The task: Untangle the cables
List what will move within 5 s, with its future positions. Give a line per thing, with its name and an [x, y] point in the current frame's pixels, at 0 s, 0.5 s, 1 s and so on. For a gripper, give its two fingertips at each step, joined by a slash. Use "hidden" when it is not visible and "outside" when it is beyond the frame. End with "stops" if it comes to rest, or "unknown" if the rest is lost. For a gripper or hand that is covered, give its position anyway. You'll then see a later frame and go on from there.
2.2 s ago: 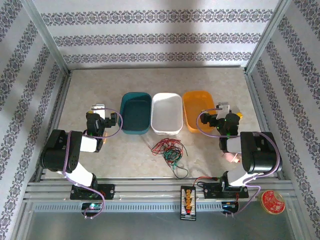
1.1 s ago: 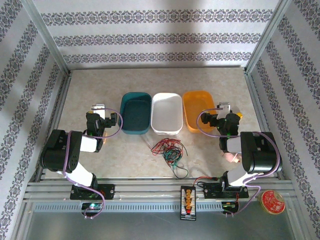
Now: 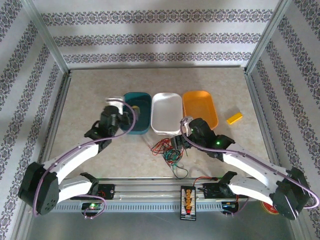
black cable: [174, 147] [174, 147] [175, 146] [177, 139] [184, 119] [213, 92] [223, 82] [214, 92] [206, 106] [200, 114] [199, 116]
black cable: [175, 163] [175, 163] [176, 163] [176, 162] [174, 157] [173, 153] [173, 152] [172, 152] [171, 151] stops
black cable: [171, 151] [171, 151] [172, 152] [172, 151] [170, 146] [167, 143] [166, 143] [165, 142] [164, 142] [163, 141] [162, 140]
black cable: [169, 149] [169, 149] [169, 149] [170, 149] [168, 145] [165, 142] [164, 142] [163, 141] [162, 141] [162, 140] [160, 139]
red cables: [167, 148] [167, 148] [168, 148] [171, 147] [171, 142] [168, 140] [167, 140] [167, 140] [166, 140] [166, 139] [164, 138]
green cable: [172, 156] [172, 156] [173, 156] [174, 155] [172, 150] [169, 147] [168, 146] [167, 146] [166, 145] [165, 144] [164, 143]
robot's left gripper: [116, 106]/[134, 107] [154, 133]/[167, 143] [155, 141]/[167, 151] [158, 143]/[168, 153] [163, 145]/[163, 146] [160, 144]/[160, 144] [157, 144]/[158, 144] [155, 141]/[157, 143] [154, 141]/[155, 141] [154, 140]/[155, 140] [152, 138]/[153, 139]
robot's right gripper: [172, 139]/[186, 134] [177, 146]/[186, 145] [179, 145]/[180, 145] [181, 130]/[181, 130] [194, 104]/[194, 104] [231, 84]/[231, 84] [241, 67]/[241, 67] [227, 82]/[227, 82] [211, 104]/[211, 104] [204, 116]/[204, 116] [205, 105]/[213, 108]

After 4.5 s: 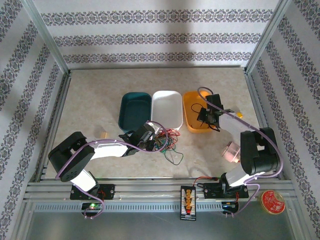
black cable: [171, 151] [170, 149] [169, 148] [169, 148] [172, 148] [193, 135] [219, 113] [221, 101] [210, 106] [200, 114] [199, 116]
robot's right gripper: [204, 117]/[204, 117] [206, 104]/[213, 108] [174, 148]/[181, 146] [176, 153]/[183, 152] [182, 156]/[182, 156] [211, 134]/[211, 134] [242, 113]/[242, 113] [244, 89]/[244, 89] [232, 100]/[232, 100] [215, 118]/[215, 118] [209, 113]/[216, 117]

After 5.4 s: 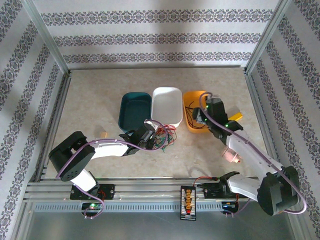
black cable: [160, 139] [159, 141] [159, 141] [160, 140] [163, 139] [166, 138] [169, 137] [173, 134] [183, 125] [188, 117] [183, 119]
black cable: [159, 138] [158, 140] [158, 140] [158, 140] [160, 139] [162, 138] [163, 138] [165, 136] [169, 132] [171, 129] [168, 130]
red cables: [163, 136] [161, 138] [160, 138] [161, 137] [163, 137] [165, 137] [166, 137] [168, 135] [172, 131] [172, 126] [169, 127]
green cable: [162, 142] [160, 144] [159, 144] [161, 143] [164, 142] [167, 140] [170, 139] [174, 137] [184, 128] [188, 120] [182, 124]
robot's left gripper: [152, 138]/[153, 138] [150, 138]/[154, 140] [142, 132]/[151, 136] [151, 136]/[152, 136] [156, 142]/[156, 142] [151, 137]/[158, 141] [156, 138]/[157, 138] [156, 138]/[157, 138] [154, 140]/[154, 141] [153, 141]/[153, 141] [151, 142]/[152, 142]
robot's right gripper: [196, 111]/[203, 112] [166, 144]/[171, 142] [161, 149]/[166, 146] [158, 145]/[164, 143] [164, 139]/[168, 138] [168, 136]/[168, 136] [171, 128]/[171, 128] [175, 134]/[175, 134] [195, 110]/[195, 110] [196, 100]/[196, 100] [184, 109]/[184, 109]

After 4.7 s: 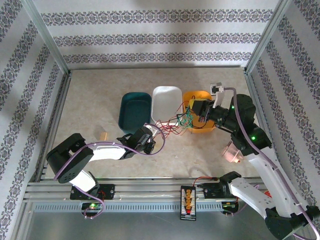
black cable: [186, 116] [183, 119] [190, 113] [185, 123] [181, 134] [176, 136] [175, 137] [179, 134] [203, 108] [206, 105] [203, 110]
black cable: [170, 128] [169, 133] [173, 140] [169, 140] [167, 141] [164, 141] stops
red cables: [171, 125] [169, 131] [175, 140] [175, 140] [174, 140] [171, 141] [170, 142] stops
green cable: [186, 119] [183, 123] [193, 118] [187, 128] [182, 136] [176, 142] [175, 145] [172, 146] [169, 148] [168, 148] [167, 148]
robot's left gripper: [152, 142]/[153, 142] [151, 141]/[152, 142] [151, 141]/[152, 142] [151, 141]/[152, 141] [149, 132]/[156, 136] [158, 118]/[168, 125] [171, 126]/[177, 132] [172, 136]/[172, 136] [168, 138]/[168, 138] [165, 131]/[169, 134] [161, 116]/[169, 120]
robot's right gripper: [190, 101]/[190, 101] [188, 107]/[188, 107] [206, 99]/[206, 99] [193, 103]/[193, 103] [187, 122]/[187, 122] [174, 130]/[174, 130] [176, 129]/[176, 129] [179, 126]/[179, 126] [204, 101]/[204, 101] [212, 89]/[212, 89] [207, 98]/[207, 98]

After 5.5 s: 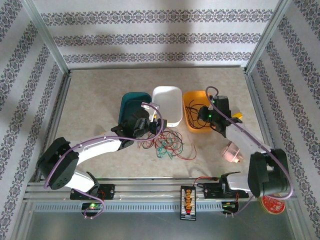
red cables: [169, 143] [169, 143] [169, 143] [169, 143] [169, 143] [170, 143] [173, 143] [176, 143] stops
green cable: [166, 149] [166, 149] [166, 149] [166, 149] [166, 149] [167, 149] [173, 150] [177, 151] [179, 151] stops
robot's left gripper: [156, 116]/[165, 120] [154, 117]/[163, 120] [145, 122]/[155, 125] [142, 125]/[152, 128] [143, 128]/[152, 131] [145, 130]/[153, 134] [144, 126]/[153, 132] [150, 136]/[157, 141] [152, 134]/[158, 137] [154, 135]/[160, 137] [157, 136]/[157, 136]
robot's right gripper: [200, 112]/[200, 112] [194, 113]/[195, 114] [195, 106]/[202, 110] [192, 109]/[200, 111] [164, 136]/[173, 135] [171, 142]/[180, 140] [178, 143]/[187, 143] [189, 147]/[197, 148] stops

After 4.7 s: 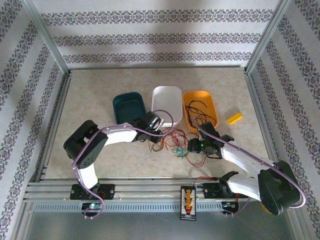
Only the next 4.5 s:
black cable: [167, 142] [166, 139] [161, 130] [154, 118] [147, 101] [152, 74] [185, 69] [204, 87] [202, 103] [201, 111]
green cable: [181, 151] [181, 150] [181, 150] [181, 150] [182, 151] [183, 150] [187, 149] stops
robot's left gripper: [157, 135]/[160, 136] [157, 135]/[157, 135] [152, 123]/[152, 123] [150, 98]/[150, 98] [146, 81]/[146, 81] [150, 53]/[150, 53] [190, 40]/[190, 40] [210, 64]/[210, 64] [201, 88]/[201, 88] [199, 102]/[199, 103]
robot's right gripper: [190, 147]/[198, 148] [190, 146]/[198, 148] [191, 146]/[198, 148] [191, 146]/[198, 149] [192, 146]/[199, 148] [193, 145]/[200, 147] [199, 133]/[206, 136] [205, 131]/[212, 135] stops

